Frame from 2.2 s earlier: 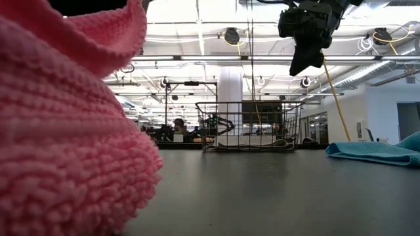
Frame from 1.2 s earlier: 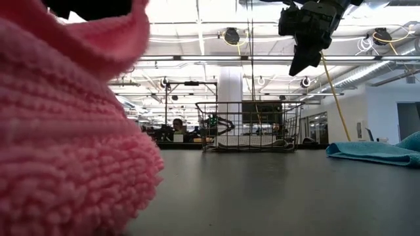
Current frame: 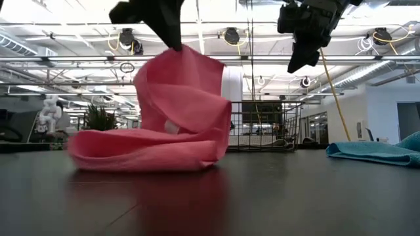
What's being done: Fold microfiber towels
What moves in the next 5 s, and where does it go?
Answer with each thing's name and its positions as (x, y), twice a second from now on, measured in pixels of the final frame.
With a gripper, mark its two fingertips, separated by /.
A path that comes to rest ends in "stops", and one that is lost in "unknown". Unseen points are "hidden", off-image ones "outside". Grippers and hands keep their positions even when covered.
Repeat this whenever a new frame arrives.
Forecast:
pink microfiber towel: (167, 123) (170, 126) (173, 128) (173, 128) (173, 128) (173, 128) (173, 127) (183, 122) (229, 89) (249, 61) (241, 50)
left gripper: (177, 50)/(180, 50) (180, 61)/(184, 61) (184, 72)/(188, 71) (185, 73)/(189, 73) (186, 73)/(190, 73) (187, 73)/(191, 72) (190, 72)/(194, 71) (190, 71)/(194, 71) (195, 38)/(199, 38) (194, 13)/(198, 12) (186, 7)/(190, 6)
right gripper: (287, 71)/(291, 73) (282, 71)/(283, 76) (276, 71)/(276, 79) (250, 85)/(252, 96) (217, 101)/(222, 117) (208, 106)/(215, 121) (200, 115)/(207, 126) (216, 78)/(219, 85) (252, 20)/(255, 23) (272, 0)/(275, 1) (276, 0)/(279, 0)

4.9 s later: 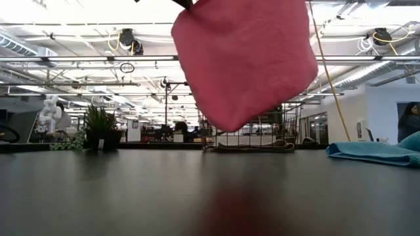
pink microfiber towel: (243, 52) (236, 41) (211, 72) (212, 90) (221, 101) (230, 111) (226, 130) (211, 151) stops
left gripper: (188, 9)/(192, 8) (178, 0)/(182, 0) (168, 17)/(172, 16) (171, 30)/(175, 29) (165, 47)/(171, 47) (159, 64)/(167, 64) (140, 98)/(149, 98) (134, 102)/(142, 102) (178, 105)/(187, 105) (176, 116)/(181, 117) (172, 120)/(177, 120)
right gripper: (279, 0)/(282, 0) (266, 0)/(268, 0) (262, 5)/(264, 9) (268, 30)/(270, 33) (302, 49)/(304, 53) (335, 68)/(338, 73) (343, 81)/(349, 85) (337, 91)/(350, 91) (320, 103)/(330, 106) (314, 119)/(321, 123) (323, 143)/(335, 148)

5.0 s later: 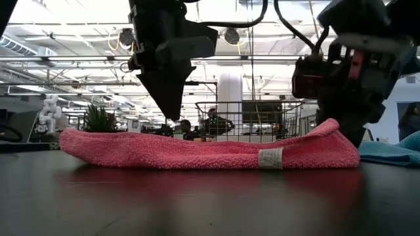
pink microfiber towel: (211, 151) (224, 153) (224, 153) (224, 153) (226, 154) (231, 157) (231, 156) (231, 156) (231, 156) (235, 158) (241, 161)
right gripper: (323, 143)/(335, 148) (403, 148)/(412, 151) (348, 125)/(356, 128) (344, 131)/(360, 137) (348, 153)/(357, 158) (409, 148)/(413, 152) (370, 113)/(376, 116) (342, 114)/(351, 118) (328, 132)/(337, 136) (352, 148)/(360, 152) (397, 165)/(407, 168)

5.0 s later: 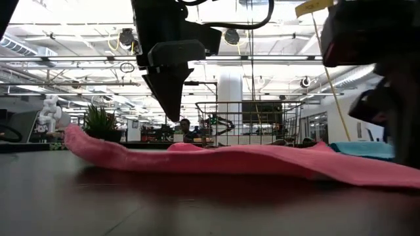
pink microfiber towel: (241, 161) (241, 161) (241, 161) (241, 161) (233, 161) (219, 161) (214, 161) stops
left gripper: (173, 121)/(178, 121) (190, 120)/(195, 120) (189, 136)/(193, 137) (179, 149)/(184, 149) (163, 150)/(169, 150) (146, 145)/(151, 145) (142, 139)/(148, 139) (141, 137)/(147, 138) (139, 138)/(144, 140) (142, 148)/(146, 148) (141, 153)/(146, 153)
right gripper: (397, 165)/(407, 168) (312, 100)/(320, 105) (322, 124)/(329, 127) (315, 134)/(320, 136) (299, 133)/(304, 135) (284, 131)/(288, 133) (283, 128)/(287, 130) (283, 128)/(287, 132) (285, 138)/(290, 141) (290, 144)/(296, 147) (281, 145)/(286, 148)

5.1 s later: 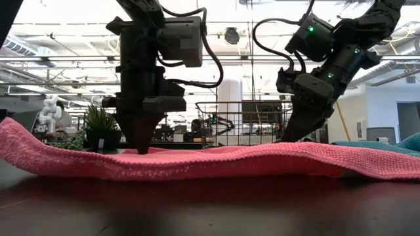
pink microfiber towel: (213, 162) (213, 162) (213, 161) (213, 160) (220, 155) (227, 149) (226, 141) (223, 137) (219, 140) (215, 145) (215, 150)
left gripper: (140, 154)/(146, 154) (140, 154)/(146, 154) (140, 154)/(145, 154) (142, 151)/(147, 151) (153, 139)/(157, 139) (163, 124)/(167, 124) (155, 118)/(159, 118) (133, 105)/(140, 105) (106, 108)/(114, 108) (78, 116)/(87, 116) (71, 111)/(78, 112)
right gripper: (278, 145)/(283, 147) (277, 147)/(287, 150) (277, 148)/(290, 151) (278, 147)/(287, 149) (281, 137)/(285, 139) (286, 119)/(290, 122) (291, 100)/(296, 103) (307, 91)/(313, 94) (329, 98)/(337, 101) (351, 109)/(363, 111) (353, 99)/(365, 101)

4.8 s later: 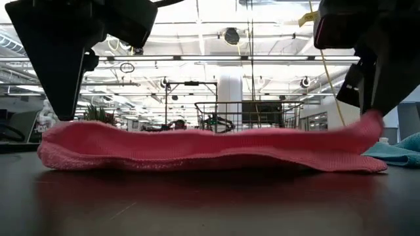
pink microfiber towel: (213, 147) (217, 153) (217, 154) (219, 154) (220, 153) (220, 153) (220, 152) (219, 152) (210, 154) (202, 155) (197, 156)
left gripper: (62, 120)/(71, 120) (87, 111)/(94, 113) (115, 148)/(129, 149) (114, 151)/(131, 150) (140, 134)/(156, 132) (165, 117)/(180, 114) (172, 121)/(189, 119) (156, 148)/(176, 149) (156, 143)/(170, 143) (155, 139)/(165, 138) (155, 136)/(161, 134)
right gripper: (365, 115)/(378, 117) (327, 85)/(337, 89) (271, 98)/(276, 103) (266, 105)/(270, 110) (266, 104)/(271, 109) (266, 104)/(271, 109) (275, 112)/(280, 116) (294, 129)/(300, 134) (299, 136)/(305, 140) (304, 143)/(311, 147) (306, 147)/(314, 151)

